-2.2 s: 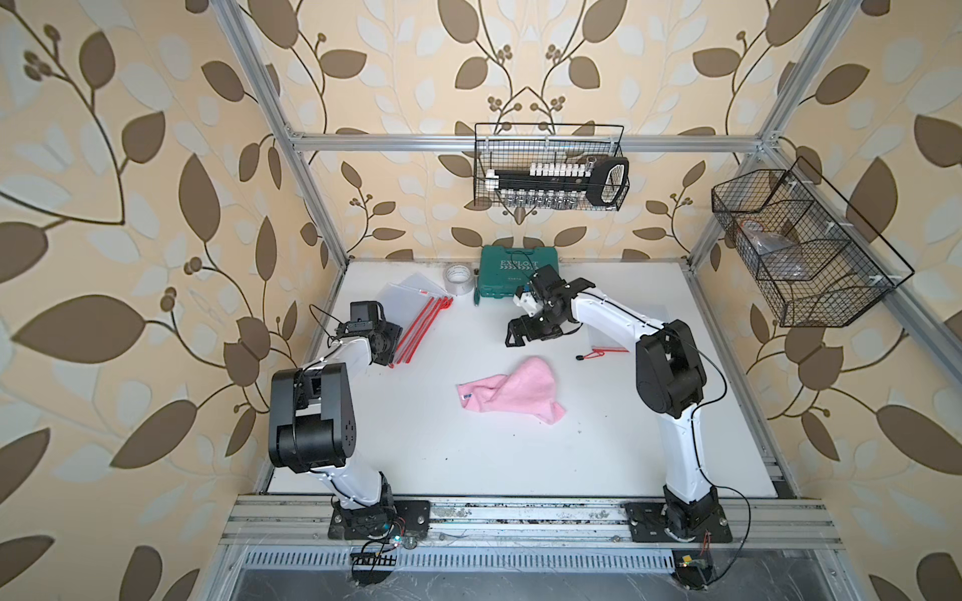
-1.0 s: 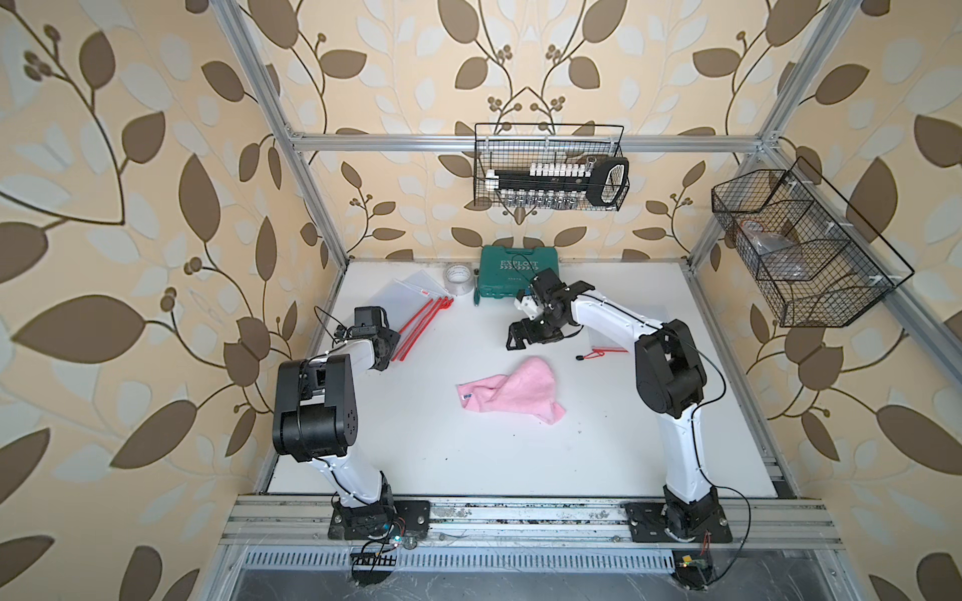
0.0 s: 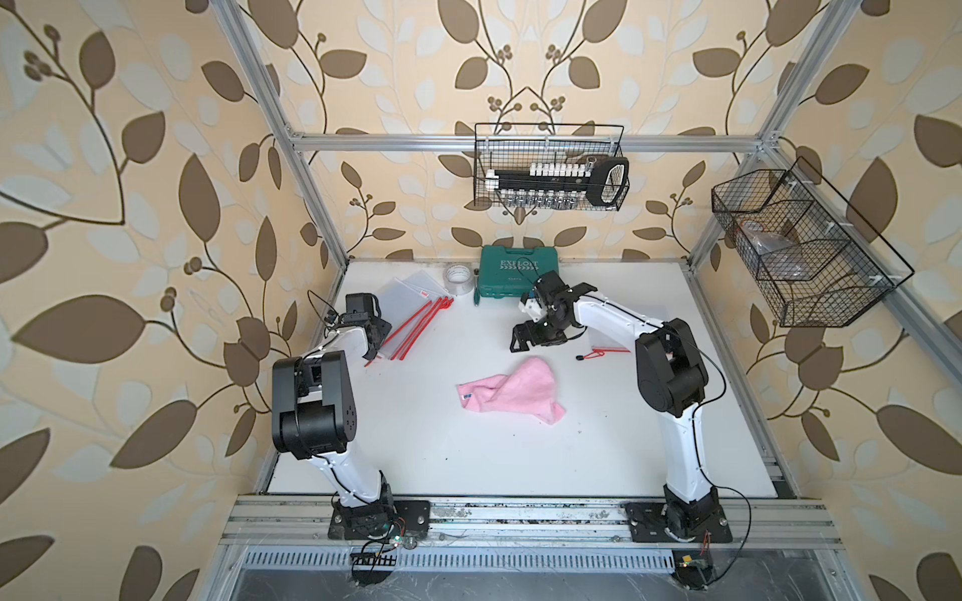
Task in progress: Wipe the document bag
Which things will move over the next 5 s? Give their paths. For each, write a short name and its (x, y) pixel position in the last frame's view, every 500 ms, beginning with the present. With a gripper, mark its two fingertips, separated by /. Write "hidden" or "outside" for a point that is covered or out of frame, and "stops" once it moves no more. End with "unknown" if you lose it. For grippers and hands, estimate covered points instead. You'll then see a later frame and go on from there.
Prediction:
clear document bag with red zipper: (385, 314) (385, 314) (385, 314) (380, 313) (376, 313) (371, 311) (371, 308) (365, 302) (362, 300) (357, 295) (362, 281)
robot's left gripper: (371, 344)/(380, 329) (364, 349)/(379, 339) (370, 348)/(388, 343) (373, 338)/(389, 339) (376, 335)/(380, 336) (373, 334)/(373, 334) (368, 332)/(372, 333) (354, 328)/(370, 330) (354, 327)/(366, 327) (356, 325)/(356, 325) (372, 301)/(372, 301)

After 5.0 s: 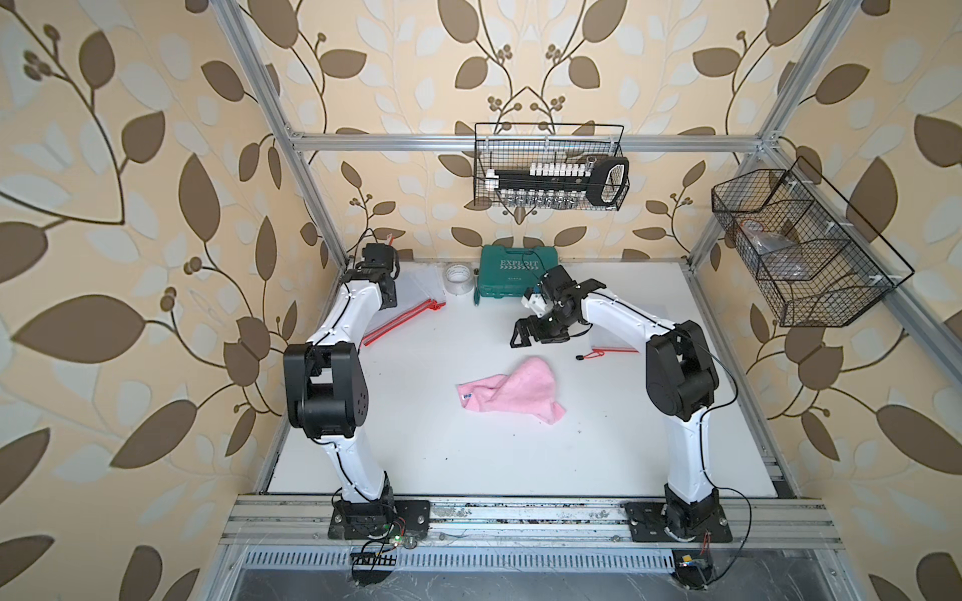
pink cloth: (517, 391) (522, 398) (529, 407) (555, 347) (525, 372) (515, 386) (513, 386) (508, 366) (538, 354) (531, 360) (532, 363)
clear document bag with red zipper: (362, 281) (436, 337) (449, 361) (490, 382) (501, 390) (505, 388) (507, 386) (506, 386) (502, 386) stops
robot's left gripper: (372, 301)/(372, 301) (436, 363)/(436, 363) (452, 381)/(452, 381) (492, 418)/(492, 418) (490, 423)/(507, 431) (471, 418)/(473, 418) (478, 410)/(478, 410) (472, 414)/(472, 414) (471, 414)/(471, 414) (471, 413)/(471, 413) (464, 417)/(469, 416)
robot's right gripper: (513, 345)/(540, 342) (517, 406)/(544, 387) (541, 411)/(544, 410) (559, 352)/(561, 352) (528, 373)/(530, 372) (499, 392)/(501, 392) (537, 380)/(539, 380) (493, 380)/(495, 379) (551, 354)/(553, 353) (519, 378)/(520, 378) (542, 371)/(544, 370)

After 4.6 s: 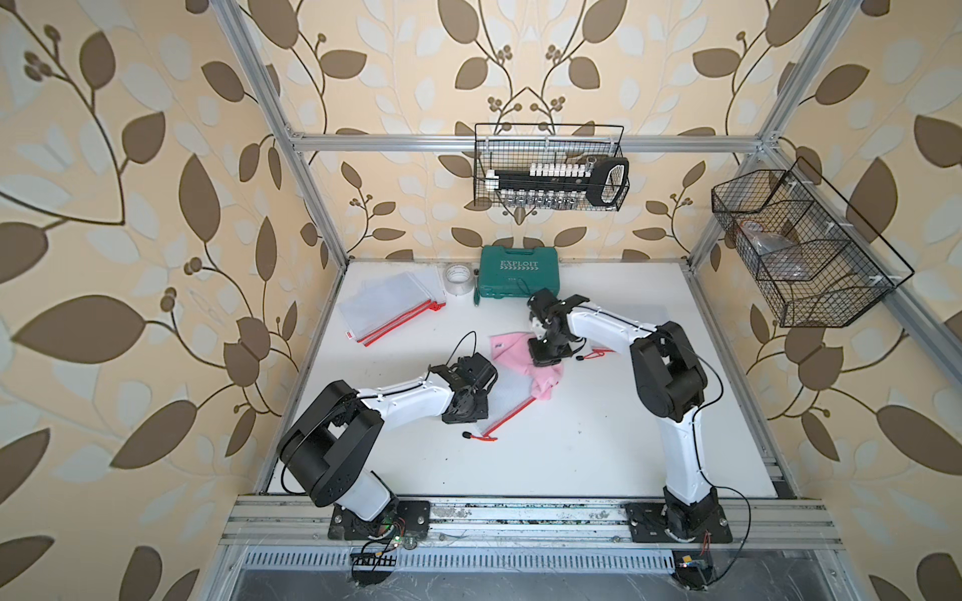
pink cloth: (529, 361) (532, 364) (534, 365) (535, 364) (529, 369) (541, 374) (575, 367) (584, 367) (574, 370) (544, 373) (539, 360)
clear document bag with red zipper: (501, 386) (496, 393) (495, 394) (496, 390) (489, 390) (450, 367) (410, 339) (478, 385) (488, 392) (485, 391) (498, 387)
robot's left gripper: (471, 413)/(471, 413) (458, 417)/(472, 415) (445, 424)/(463, 416) (463, 409)/(476, 399) (464, 409)/(466, 408) (430, 372)/(430, 372) (431, 345)/(431, 345) (506, 394)/(507, 394) (486, 382)/(500, 382) (450, 368)/(465, 364) (460, 379)/(472, 375)
robot's right gripper: (538, 366)/(540, 365) (542, 372)/(543, 371) (541, 372)/(543, 372) (541, 373)/(543, 372) (537, 376)/(539, 375) (544, 373)/(546, 373) (574, 369)/(576, 370) (587, 369)/(589, 369) (573, 374)/(574, 374) (543, 384)/(544, 383) (555, 363)/(556, 362)

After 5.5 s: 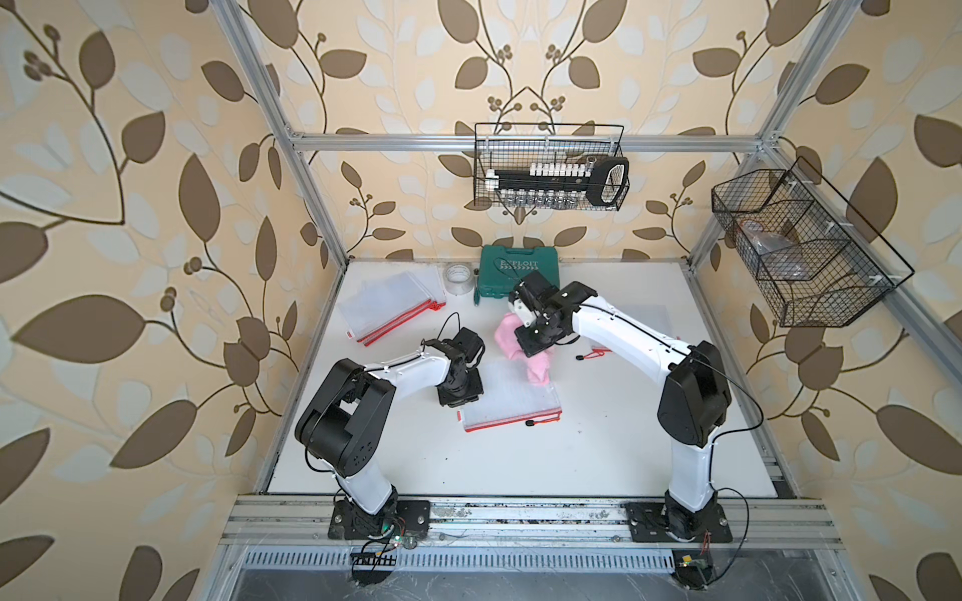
pink cloth: (525, 343) (526, 358) (528, 374) (525, 388) (505, 395) (549, 383) (570, 399) (569, 404) (565, 404) (567, 413) (560, 409)
clear document bag with red zipper: (507, 392) (506, 392) (505, 392) (504, 392) (500, 391) (480, 387) (473, 387) stops
robot's left gripper: (465, 402)/(473, 399) (463, 402)/(471, 399) (463, 401)/(470, 399) (460, 402)/(467, 399) (458, 401)/(465, 398) (438, 397)/(445, 393) (420, 399)/(431, 392) (455, 361)/(469, 354) (535, 372)/(547, 364) (550, 399)/(555, 397) (521, 374)/(538, 368)
robot's right gripper: (527, 347)/(529, 347) (509, 392)/(511, 392) (513, 386)/(514, 385) (560, 386)/(562, 386) (493, 403)/(495, 403) (567, 377)/(569, 377) (559, 407)/(594, 398) (558, 399)/(594, 390) (549, 387)/(584, 384) (555, 368)/(592, 366) (552, 348)/(570, 349)

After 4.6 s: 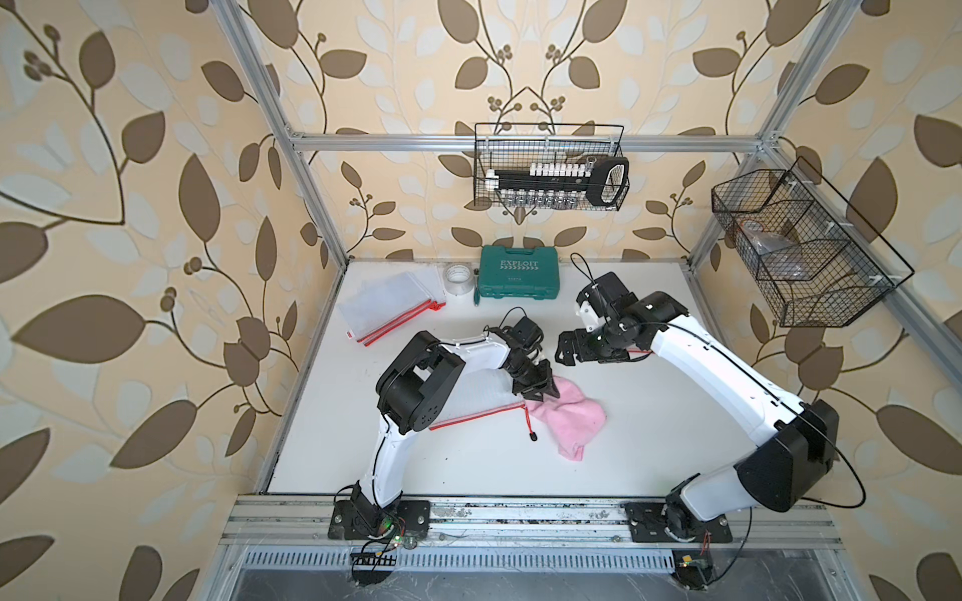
clear document bag with red zipper: (472, 388) (464, 389) (464, 389) (464, 388) (463, 386) (463, 386) (463, 385) (464, 383) (503, 357) (577, 318) (611, 320)
robot's left gripper: (549, 399)/(558, 396) (509, 362)/(527, 355) (458, 401)/(474, 394) (451, 403)/(466, 396) (451, 402)/(465, 395) (451, 401)/(465, 394) (451, 401)/(465, 393) (451, 401)/(465, 393) (435, 385)/(453, 375) (431, 370)/(449, 360) (432, 376)/(450, 366)
robot's right gripper: (558, 359)/(596, 356) (546, 347)/(560, 348) (501, 369)/(519, 369) (492, 369)/(507, 370) (514, 374)/(531, 373) (515, 363)/(537, 358) (498, 369)/(517, 368) (485, 377)/(495, 379) (503, 348)/(505, 348) (620, 314)/(622, 314) (646, 315)/(647, 315)

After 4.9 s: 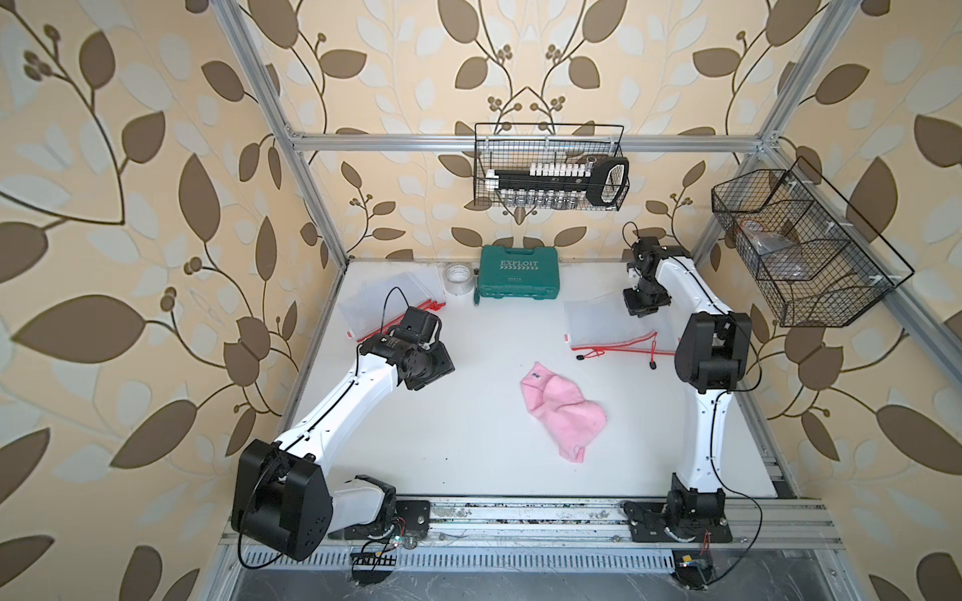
robot's left gripper: (432, 375)/(450, 365) (429, 375)/(447, 365) (418, 372)/(436, 360) (385, 370)/(403, 351) (353, 357)/(364, 336) (357, 348)/(361, 328) (358, 349)/(361, 332) (356, 338)/(358, 330) (357, 340)/(360, 330) (359, 336)/(359, 336) (355, 322)/(355, 322)
robot's right gripper: (641, 315)/(642, 315) (656, 318)/(658, 318) (643, 320)/(669, 315) (594, 304)/(629, 300) (524, 348)/(554, 339) (534, 345)/(565, 338) (538, 342)/(569, 337) (537, 343)/(567, 338) (535, 343)/(566, 338) stops

